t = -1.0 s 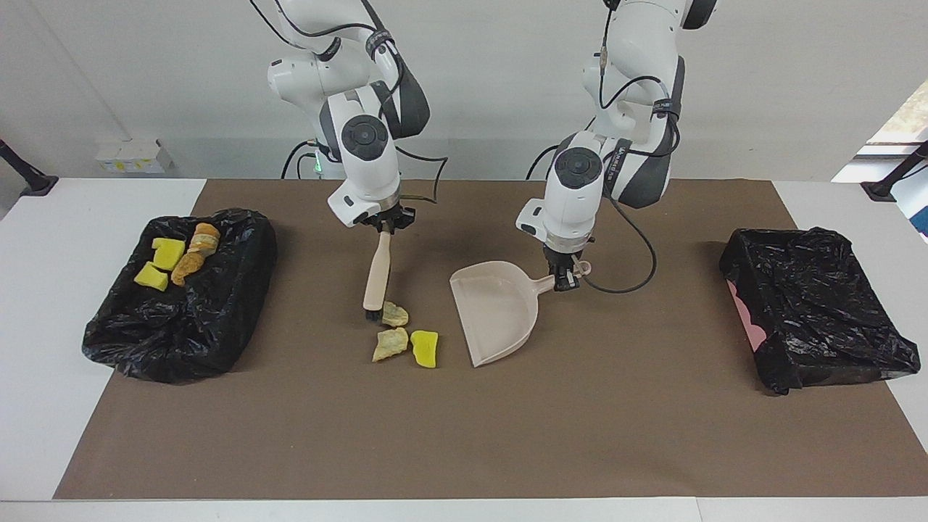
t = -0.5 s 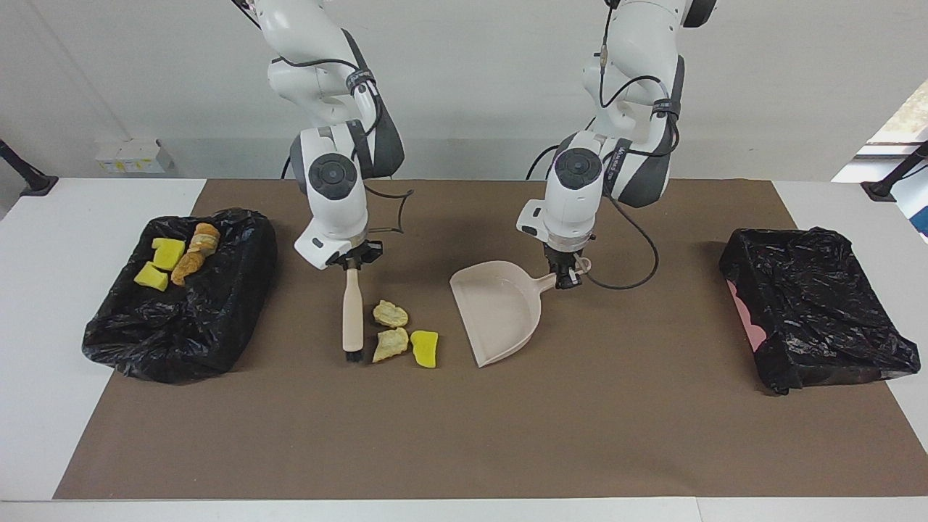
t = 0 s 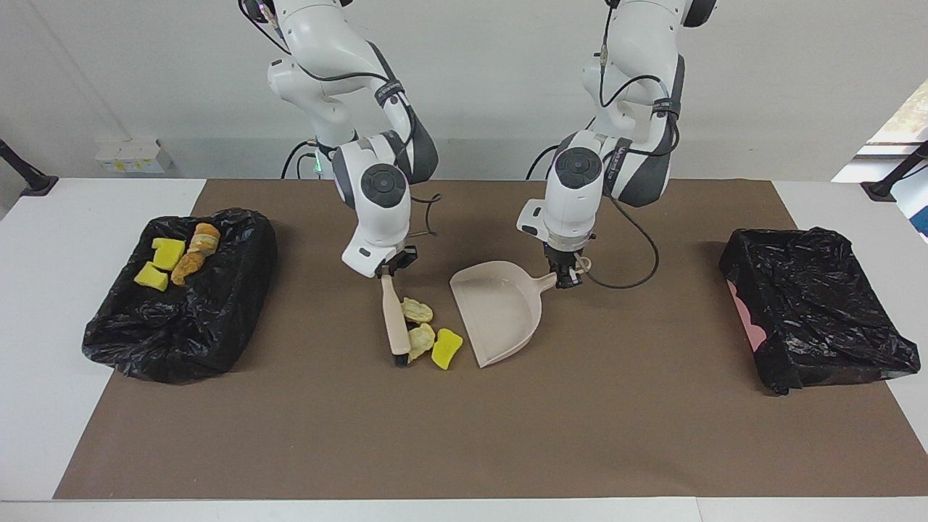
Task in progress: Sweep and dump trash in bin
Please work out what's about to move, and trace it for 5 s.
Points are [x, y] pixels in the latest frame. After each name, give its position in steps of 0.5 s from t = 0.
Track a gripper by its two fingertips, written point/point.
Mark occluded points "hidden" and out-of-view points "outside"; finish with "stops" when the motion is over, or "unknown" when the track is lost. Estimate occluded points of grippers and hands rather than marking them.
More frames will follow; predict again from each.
beige hand brush: [394, 318] [451, 294] [444, 288] [432, 277] [455, 253] [480, 233] [488, 226] stops
beige dustpan: [500, 306] [503, 307] [514, 310] [570, 301] [674, 288] [757, 279] [830, 268] [884, 257] [895, 251] [855, 252] [740, 264]
yellow sponge piece: [447, 348] [496, 333] [522, 332] [579, 322] [688, 307] [776, 297] [849, 286] [886, 277] [867, 291] [852, 304] [854, 300]
pale bread piece: [416, 310] [471, 288] [493, 287] [544, 276] [637, 264] [710, 257] [779, 250] [801, 259] [794, 275] [798, 283] [798, 283]
pale bread piece: [419, 341] [482, 307] [509, 302] [564, 291] [663, 279] [742, 272] [809, 264] [833, 268] [821, 280] stops
robot's left gripper: [555, 275]/[561, 286] [556, 275]/[562, 286] [563, 277]/[569, 288] [624, 269]/[631, 281] [746, 246]/[757, 256] [838, 224]/[852, 233] outside outside outside outside [785, 200]/[799, 209]
robot's right gripper: [380, 275]/[390, 274] [430, 258]/[439, 254] [424, 247]/[433, 243] [403, 238]/[414, 234] [447, 210]/[457, 208] [474, 192]/[483, 191] [480, 186]/[489, 185] [482, 184]/[491, 183] [481, 184]/[490, 183] [480, 193]/[490, 192] [466, 188]/[503, 188]

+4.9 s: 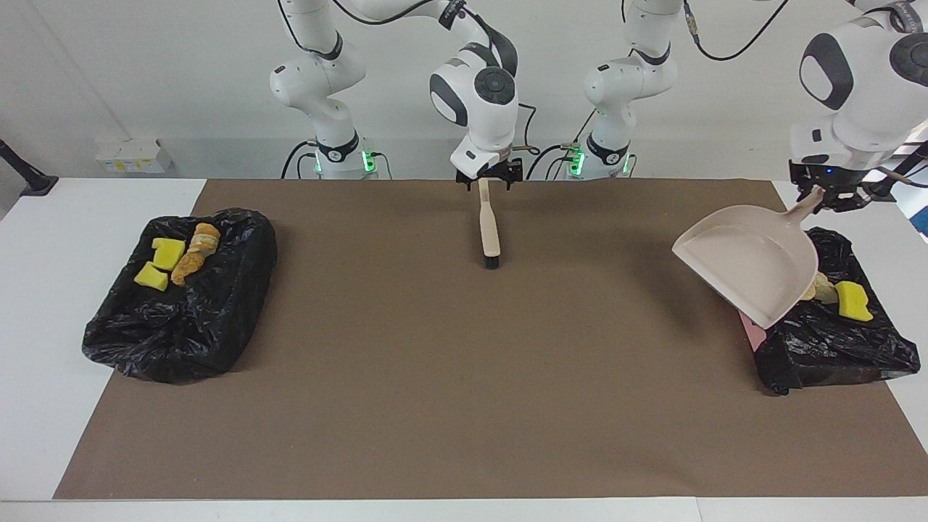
beige dustpan: [751, 260] [669, 294] [601, 332] [538, 359] [515, 366] stops
robot's left gripper: [802, 197]/[817, 206] [691, 223]/[706, 229] [597, 262]/[612, 264] [526, 294]/[540, 295] [502, 304]/[516, 305] [497, 302]/[518, 303] [502, 291]/[543, 291] [588, 250]/[633, 252] [679, 199]/[730, 204] [703, 161]/[757, 165] [705, 158]/[759, 161]
robot's right gripper: [471, 189]/[505, 188] [421, 204]/[463, 204] [320, 220]/[369, 217] [250, 215]/[302, 214] [214, 188]/[267, 190] [210, 177]/[263, 179] stops

